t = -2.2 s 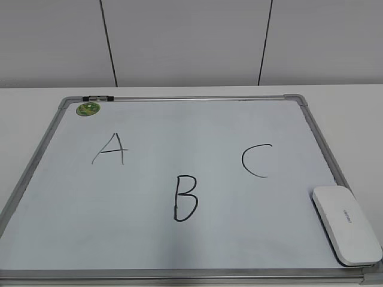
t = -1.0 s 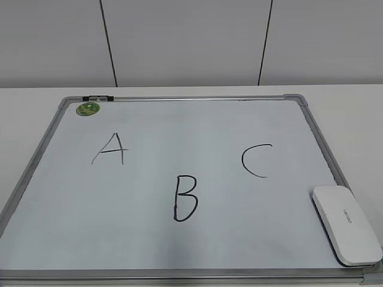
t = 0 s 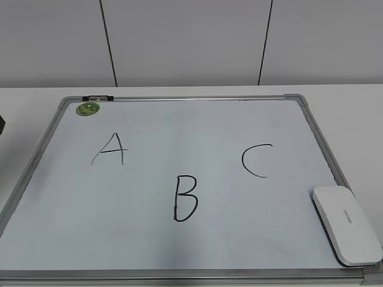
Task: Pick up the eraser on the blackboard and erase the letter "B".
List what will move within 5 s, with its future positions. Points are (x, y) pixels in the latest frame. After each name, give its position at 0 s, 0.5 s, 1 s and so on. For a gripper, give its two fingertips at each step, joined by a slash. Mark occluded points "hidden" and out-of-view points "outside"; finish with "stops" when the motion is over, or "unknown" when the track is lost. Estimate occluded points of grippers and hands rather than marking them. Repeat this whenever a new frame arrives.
robot's left gripper: outside/(30, 111) (26, 142)/(52, 142) (37, 140)/(57, 139) (47, 155)/(61, 154) (50, 156)/(60, 155) (55, 154)/(58, 154) stops

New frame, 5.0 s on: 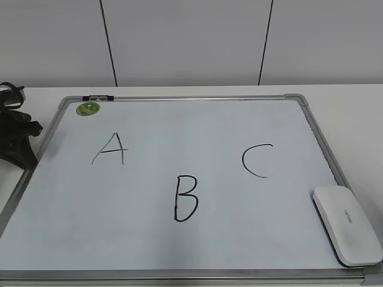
white whiteboard eraser: (347, 225) (347, 225) (347, 225) (347, 225) (347, 223) (349, 212) (294, 181) (238, 176) (216, 182) (197, 191) (174, 206)
robot's right gripper: outside (348, 225)/outside (334, 225)/(369, 220) (325, 230)/(360, 226) (324, 232)/(359, 228) (326, 232)/(357, 230) (284, 176)/(313, 167) (212, 189)/(236, 175) (199, 193)/(220, 177) (197, 194)/(217, 177) (161, 224)/(180, 200)

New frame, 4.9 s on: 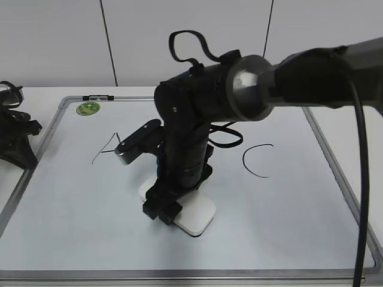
white whiteboard eraser: (177, 204) (164, 214) (176, 204) (198, 188) (212, 177) (212, 177) (202, 178) (214, 147) (225, 117) (271, 89) (312, 102)
robot's right gripper: (166, 219)/(185, 196) (152, 233)/(171, 206) (164, 220)/(183, 197) (189, 197)/(209, 179) (203, 187)/(222, 170) (205, 185)/(224, 168) (178, 206)/(196, 185) (156, 223)/(175, 199) (162, 144)/(183, 124) (257, 92)/(283, 82) (304, 95)/(332, 90)

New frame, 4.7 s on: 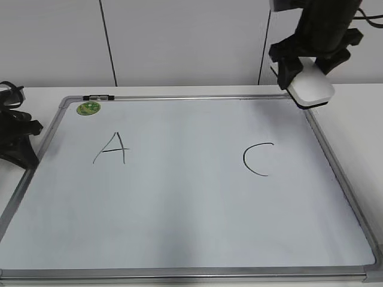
white whiteboard eraser: (303, 81) (317, 115) (323, 140) (319, 149) stops
robot's left gripper: (56, 156)/(58, 155) (56, 156)/(58, 155) (56, 156)/(58, 156) (56, 156)/(58, 156) (56, 156)/(58, 156) (53, 154)/(60, 153) (40, 117)/(56, 114) outside/(3, 25) outside outside outside
robot's right gripper: (279, 87)/(306, 80) (305, 112)/(333, 108) (306, 145)/(333, 144) (301, 152)/(328, 152) (299, 152)/(328, 151) (306, 116)/(338, 114) (322, 91)/(356, 88) (363, 21)/outside outside outside outside

